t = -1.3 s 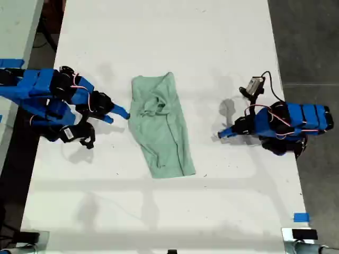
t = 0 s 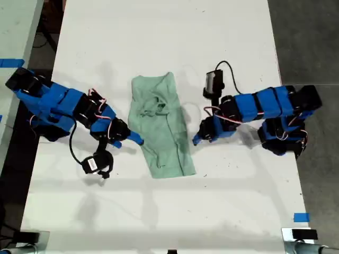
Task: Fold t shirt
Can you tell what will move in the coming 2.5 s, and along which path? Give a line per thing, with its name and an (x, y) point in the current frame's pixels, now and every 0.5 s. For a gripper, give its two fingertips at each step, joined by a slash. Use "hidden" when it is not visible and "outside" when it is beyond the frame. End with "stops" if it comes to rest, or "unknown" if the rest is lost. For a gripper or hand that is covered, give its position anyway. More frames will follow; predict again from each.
light green t-shirt: (161, 125) (161, 125) (161, 125) (159, 119) (158, 113) (155, 107)
robot's left gripper: (121, 144)/(135, 143) (143, 173)/(158, 175) (151, 174)/(164, 176) (153, 175)/(153, 175) (157, 161)/(157, 161) (149, 108)/(150, 108)
robot's right gripper: (215, 139)/(204, 139) (199, 159)/(187, 160) (197, 168)/(187, 170) (192, 171)/(191, 171) (182, 150)/(182, 150) (175, 94)/(174, 94)

